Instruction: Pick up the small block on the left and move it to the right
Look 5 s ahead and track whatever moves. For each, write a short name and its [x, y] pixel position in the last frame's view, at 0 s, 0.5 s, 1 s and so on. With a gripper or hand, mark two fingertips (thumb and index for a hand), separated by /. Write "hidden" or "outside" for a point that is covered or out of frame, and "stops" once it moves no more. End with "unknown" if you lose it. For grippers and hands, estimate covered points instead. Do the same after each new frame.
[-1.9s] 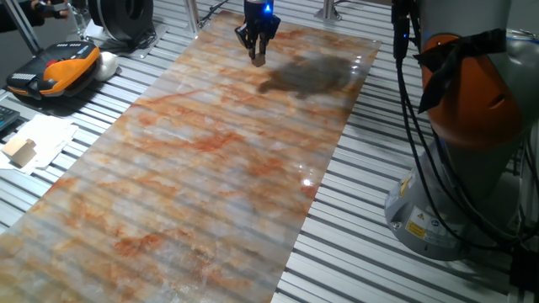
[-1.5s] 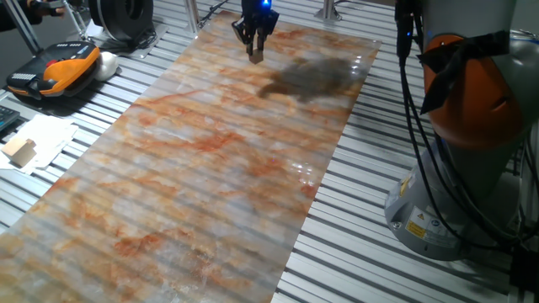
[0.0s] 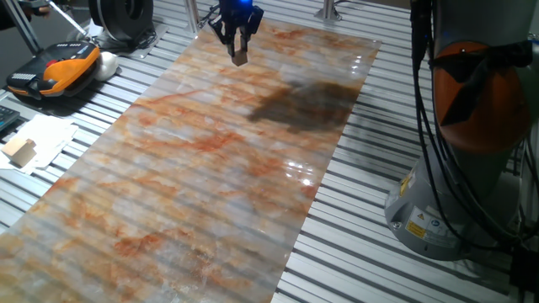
small wooden block: [240, 58] [240, 58] [240, 59] [240, 59] [239, 58] [236, 60] [232, 61] [228, 63] [217, 62] [205, 68] [200, 72]
gripper: [233, 53]/[243, 50] [233, 54]/[243, 51] [233, 55]/[243, 50] [234, 55]/[242, 50] [235, 55]/[241, 50] [235, 55]/[241, 50] [231, 57]/[238, 52] [224, 59]/[230, 54] [211, 59]/[219, 54] [200, 64]/[209, 59] [193, 69]/[202, 64]

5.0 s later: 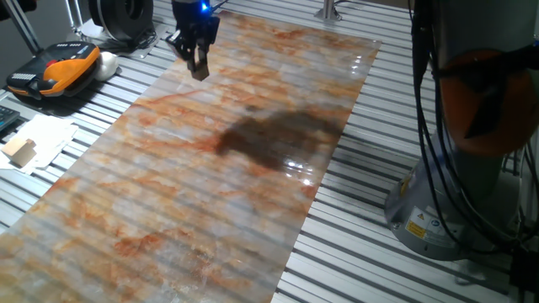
small wooden block: [200, 72] [189, 83] [178, 93] [171, 101] [164, 109] [158, 117] [159, 122] [160, 133] [161, 142] [161, 148] [160, 152]
operator's hand: outside outside outside [44, 5]/[40, 1] [43, 8]/[40, 2] [41, 11]/[40, 3] [41, 14]/[40, 4] [42, 18]/[41, 6] [43, 22]/[42, 8] [44, 26]/[43, 10] [44, 29]/[44, 12]
gripper: [193, 69]/[202, 64] [181, 77]/[191, 71] [166, 87]/[178, 81] [162, 97]/[173, 91] [155, 106]/[165, 98] [150, 112]/[159, 104] [150, 120]/[160, 112] [151, 130]/[160, 122] [152, 141]/[161, 133] [153, 146]/[162, 138] [152, 149]/[161, 141]

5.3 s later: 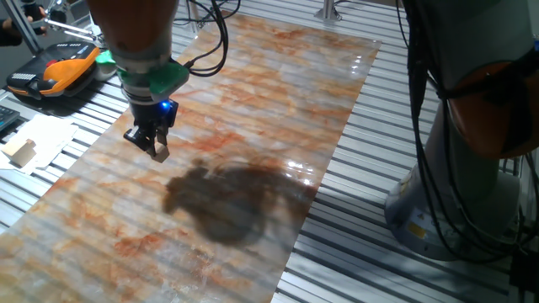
small wooden block: [160, 154] [160, 156] [161, 159] [162, 162] stops
gripper: [152, 152]/[161, 144] [153, 155]/[162, 147] [154, 158]/[163, 150] [154, 160]/[163, 153] stops

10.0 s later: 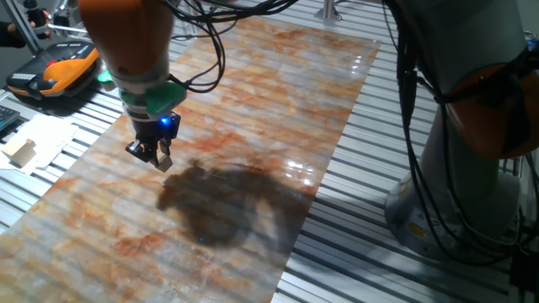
small wooden block: [163, 163] [163, 163] [163, 163] [163, 163] [163, 164] [149, 176] [138, 184] [129, 198] [114, 206] [105, 219] [98, 229]
gripper: [156, 162]/[165, 154] [156, 162]/[164, 154] [157, 163]/[163, 154] [157, 163]/[163, 154] [157, 163]/[163, 155] [145, 173]/[152, 165] [129, 185]/[138, 176] [121, 196]/[131, 187] [103, 203]/[115, 193] [92, 218]/[104, 208] [82, 231]/[95, 220]

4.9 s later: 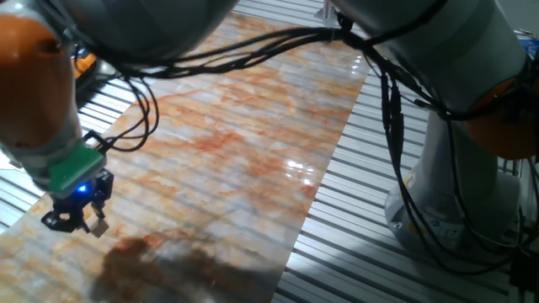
small wooden block: [99, 227] [97, 236] [96, 241] [94, 246] [96, 249] [97, 251] [97, 254] [98, 255] [99, 257] stops
gripper: [83, 229]/[96, 218] [82, 235]/[95, 224] [81, 240]/[94, 229] [77, 247]/[90, 235] [79, 251]/[92, 239] [80, 251]/[93, 240] [80, 255]/[93, 243] [81, 256]/[94, 244] [82, 259]/[95, 247] stops

